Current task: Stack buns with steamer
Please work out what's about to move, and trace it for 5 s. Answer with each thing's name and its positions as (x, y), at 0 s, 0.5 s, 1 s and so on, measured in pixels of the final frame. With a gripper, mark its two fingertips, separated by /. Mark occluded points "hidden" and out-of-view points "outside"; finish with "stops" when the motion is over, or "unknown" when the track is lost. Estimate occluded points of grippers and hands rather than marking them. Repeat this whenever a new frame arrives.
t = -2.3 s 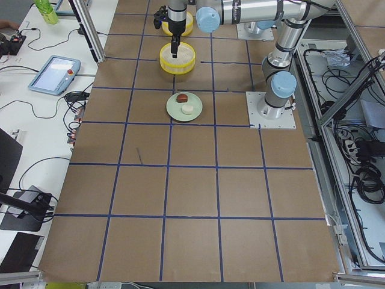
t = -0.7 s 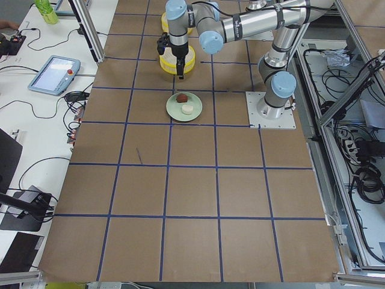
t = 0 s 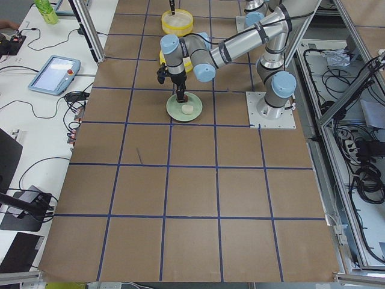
white bun: (188, 110) (188, 110) (186, 107) (183, 100) (181, 80) (179, 56) (176, 55) (177, 57) (177, 59) hidden hidden
yellow steamer tray: (177, 23) (176, 14) (175, 9) (176, 8) (176, 8) (175, 11) (175, 15) (174, 17) (174, 19) (174, 27) (174, 36)
right gripper: (181, 102)/(181, 96) (185, 109)/(184, 103) (186, 110)/(184, 105) (183, 101)/(182, 97) (181, 80)/(180, 76) (179, 56)/(179, 53) (175, 56)/(175, 53) (172, 63)/(173, 58) (169, 69)/(170, 64) (172, 79)/(172, 74) (176, 90)/(176, 84)
left gripper: (173, 15)/(173, 11) outside outside outside outside outside outside outside (175, 8)/(175, 5) (175, 15)/(175, 13) (176, 25)/(176, 22)

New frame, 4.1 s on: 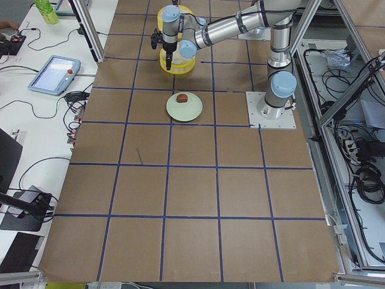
brown bun: (182, 98) (182, 98) (182, 98) (182, 98) (182, 98) (180, 91) (178, 80) (176, 70) (176, 59) (177, 48) (177, 44)
yellow steamer tray: (174, 20) (174, 29) (174, 38) (174, 46) (176, 48) stops
right gripper: (168, 70)/(169, 65) (172, 81)/(173, 76) (176, 92)/(177, 86) (180, 102)/(181, 97) (184, 101)/(181, 96) (183, 94)/(180, 89) (181, 82)/(178, 78) (179, 70)/(177, 67) (180, 59)/(178, 56) (181, 48)/(178, 45) (180, 42)/(179, 40)
left gripper: (175, 8)/(175, 5) (175, 17)/(175, 14) (176, 26)/(176, 23) (176, 36)/(176, 33) (178, 37)/(178, 34) outside outside outside outside outside outside

